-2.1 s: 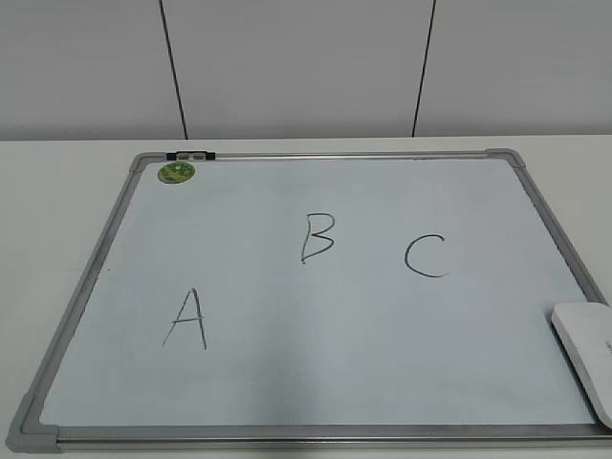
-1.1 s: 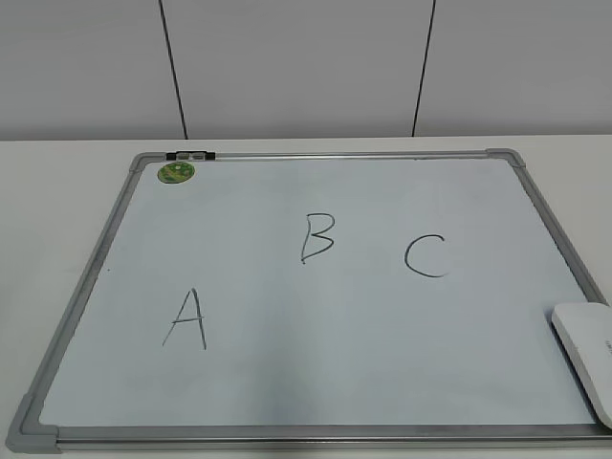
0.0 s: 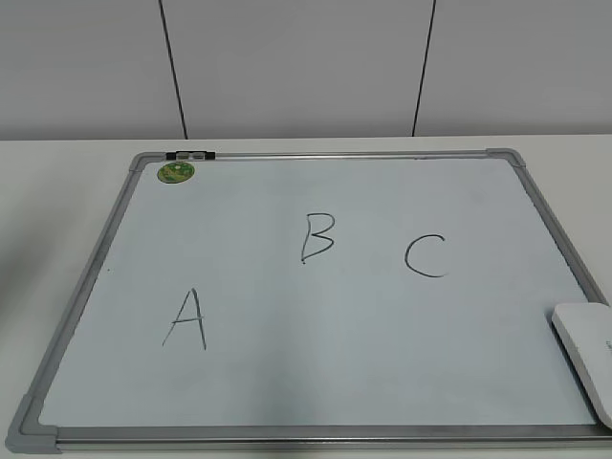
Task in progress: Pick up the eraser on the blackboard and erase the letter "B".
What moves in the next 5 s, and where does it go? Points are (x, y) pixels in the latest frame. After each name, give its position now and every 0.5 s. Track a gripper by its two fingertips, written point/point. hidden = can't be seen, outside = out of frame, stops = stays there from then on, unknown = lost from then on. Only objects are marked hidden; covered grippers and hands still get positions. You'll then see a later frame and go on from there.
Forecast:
left gripper: outside (18, 235)/(79, 237) (47, 243)/(94, 244) (70, 251)/(105, 251) (76, 258)/(103, 258) (82, 264)/(101, 264) stops

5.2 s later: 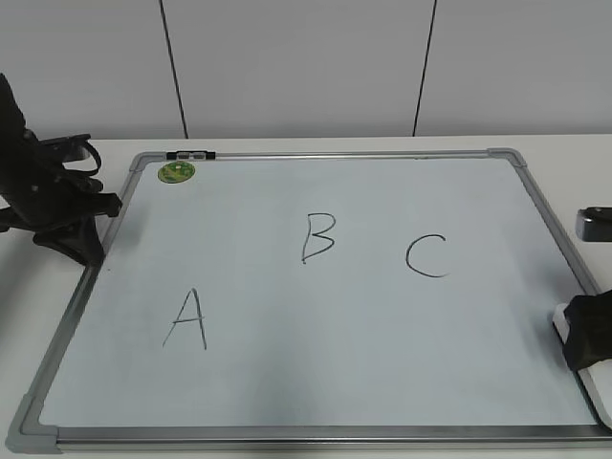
white whiteboard eraser: (605, 361) (608, 359) (573, 293) (475, 223) (366, 187) (355, 218) (350, 224) (316, 239) (284, 253) (301, 244) (340, 226)
right gripper: (572, 368)/(610, 361) (576, 368)/(610, 357) (538, 302)/(594, 286) (442, 230)/(505, 210) (339, 192)/(391, 172) (330, 223)/(379, 204) (325, 230)/(373, 209) (290, 248)/(338, 221) (258, 264)/(306, 232) (275, 253)/(323, 226) (314, 233)/(363, 211)

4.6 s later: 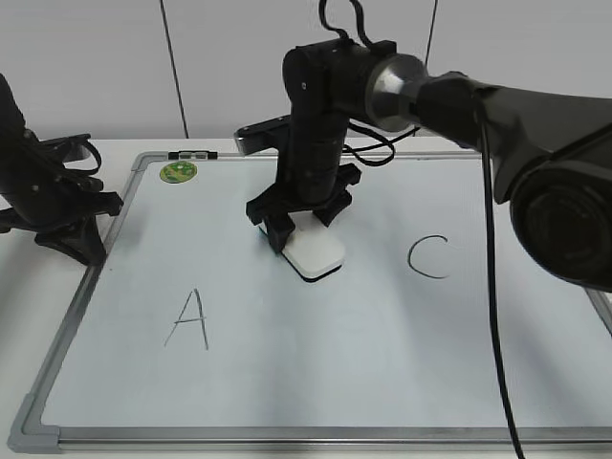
white whiteboard eraser: (303, 243) (345, 224) (385, 192) (447, 177) (567, 232) (572, 248) (554, 254) stops
left gripper: (88, 264)/(100, 264) (88, 264)/(100, 264) (87, 264)/(100, 264) (87, 264)/(100, 264) (87, 264)/(100, 264) (87, 264)/(100, 264) (87, 264)/(100, 264) (82, 264)/(101, 263) (63, 225)/(99, 222) (24, 167)/(56, 164) outside
right gripper: (277, 251)/(325, 225) (320, 230)/(368, 210) (358, 198)/(409, 176) (417, 184)/(473, 159) (533, 237)/(597, 218) (538, 250)/(602, 240) (524, 253)/(587, 250) (523, 235)/(584, 233) (524, 190)/(585, 190) (565, 135)/(600, 136) outside

